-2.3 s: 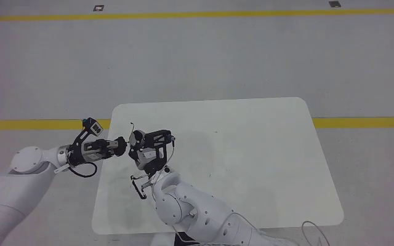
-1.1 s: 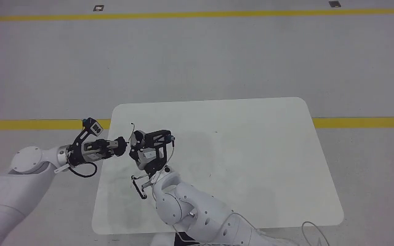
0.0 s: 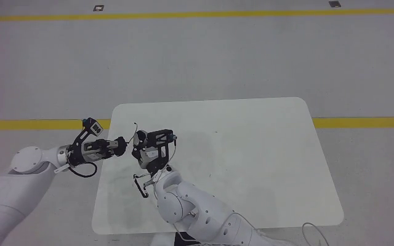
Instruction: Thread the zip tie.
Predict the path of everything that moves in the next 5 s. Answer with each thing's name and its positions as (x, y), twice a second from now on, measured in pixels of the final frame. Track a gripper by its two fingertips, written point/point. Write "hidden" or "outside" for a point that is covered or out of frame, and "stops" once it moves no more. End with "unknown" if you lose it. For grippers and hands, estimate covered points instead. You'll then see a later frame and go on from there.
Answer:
robot's right gripper: (134, 134)/(134, 133) (133, 134)/(134, 134) (133, 135)/(134, 134) (132, 134)/(132, 134) (131, 135)/(132, 135) (132, 133)/(132, 133) (130, 135)/(131, 135) (131, 134)/(131, 134) (131, 134)/(131, 134) (132, 132)/(132, 132) (125, 133)/(141, 131)

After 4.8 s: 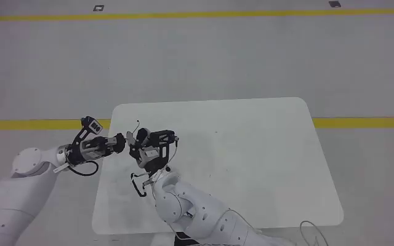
black zip tie: (134, 132) (134, 133) (135, 135) (134, 136) (133, 137) (131, 137) (131, 137) (130, 136) (122, 128) (110, 116) (102, 109)
bent black zip tie: (120, 141) (121, 142) (122, 143) (123, 143) (123, 143) (123, 143) (122, 143) (120, 142) (113, 136) (105, 128) (98, 123)
robot's left gripper: (126, 140)/(126, 140) (126, 141)/(126, 141) (128, 142)/(128, 142) (128, 142)/(128, 142) (128, 141)/(128, 141) (128, 142)/(128, 141) (128, 142)/(128, 141) (126, 141)/(126, 141) (120, 137)/(120, 136) (118, 132)/(118, 132) (103, 119)/(102, 119)
robot's right gripper: (127, 133)/(138, 131) (130, 129)/(142, 127) (134, 129)/(135, 129) (133, 130)/(133, 129) (131, 131)/(132, 131) (131, 132)/(131, 132) (129, 133)/(130, 133) (132, 130)/(133, 130) (120, 136)/(156, 127) (120, 137)/(160, 125) (113, 153)/(154, 123)

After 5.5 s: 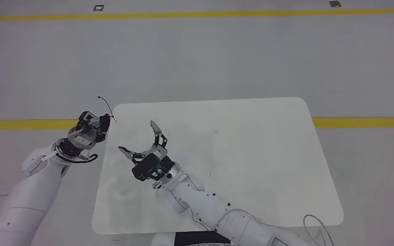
black zip tie: (110, 108) (113, 108) (110, 108) (112, 109) (114, 110) (118, 112) (117, 119) (125, 123) (126, 124) (121, 123) (116, 123)
robot's right gripper: (117, 150)/(154, 120) (119, 146)/(154, 115) (117, 137)/(140, 110) (115, 133)/(128, 116) (115, 128)/(120, 122) (115, 121)/(115, 121) (120, 122)/(120, 122) (127, 125)/(128, 125) (130, 127)/(130, 127) (143, 126)/(165, 108) (148, 128)/(182, 104)

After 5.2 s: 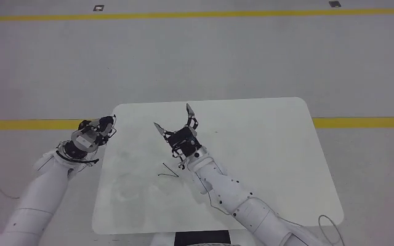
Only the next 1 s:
robot's right gripper: (152, 125)/(189, 103) (162, 120)/(199, 101) (162, 120)/(199, 101)

